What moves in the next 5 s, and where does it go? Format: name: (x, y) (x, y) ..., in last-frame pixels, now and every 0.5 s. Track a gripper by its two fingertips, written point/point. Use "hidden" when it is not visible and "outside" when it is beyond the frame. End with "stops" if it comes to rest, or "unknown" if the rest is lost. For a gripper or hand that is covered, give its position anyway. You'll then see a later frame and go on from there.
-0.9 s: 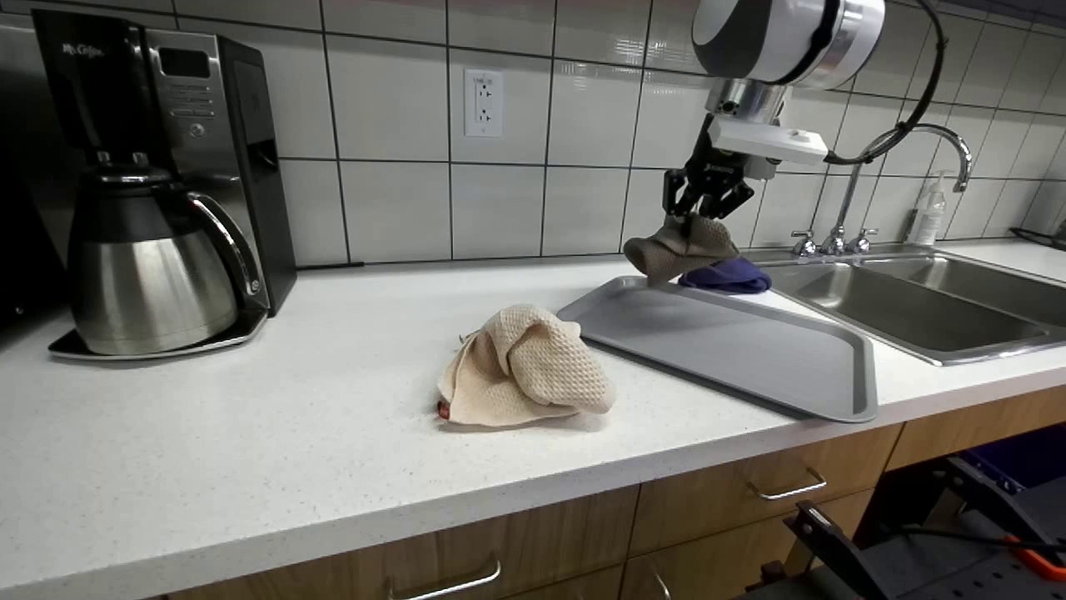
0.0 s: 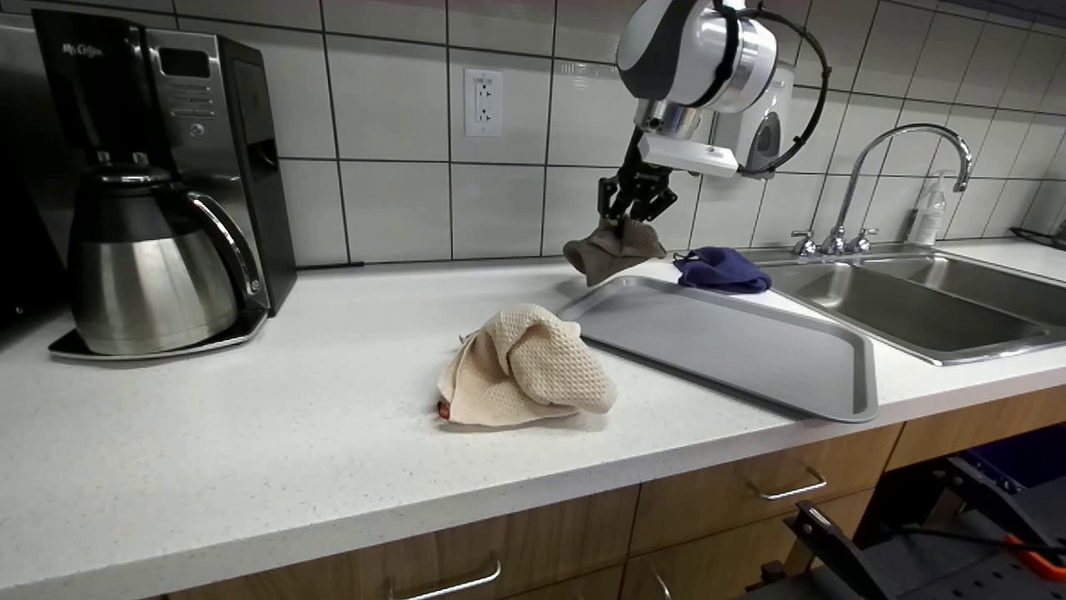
brown cloth: (613, 250) (587, 257) (570, 263) (556, 268) (542, 272) (532, 275) stops
gripper: (623, 240)/(617, 239) (598, 246)/(592, 246) (580, 252)/(574, 252) (565, 263)/(559, 263) (553, 272)/(547, 272) (545, 271)/(539, 271) (556, 273)/(528, 272) (567, 269)/(525, 267) (572, 267)/(531, 265) (579, 265)/(537, 263) (592, 264)/(548, 262)

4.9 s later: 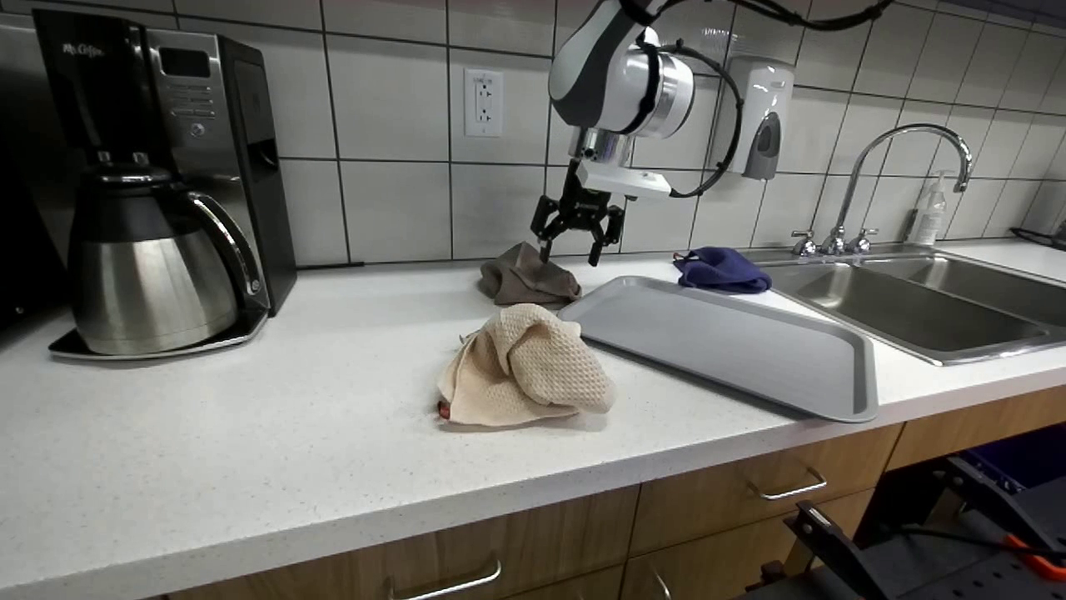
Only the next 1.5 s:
gripper: (590, 264)/(546, 262) (606, 261)/(560, 260) (629, 257)/(580, 256) (655, 252)/(602, 251)

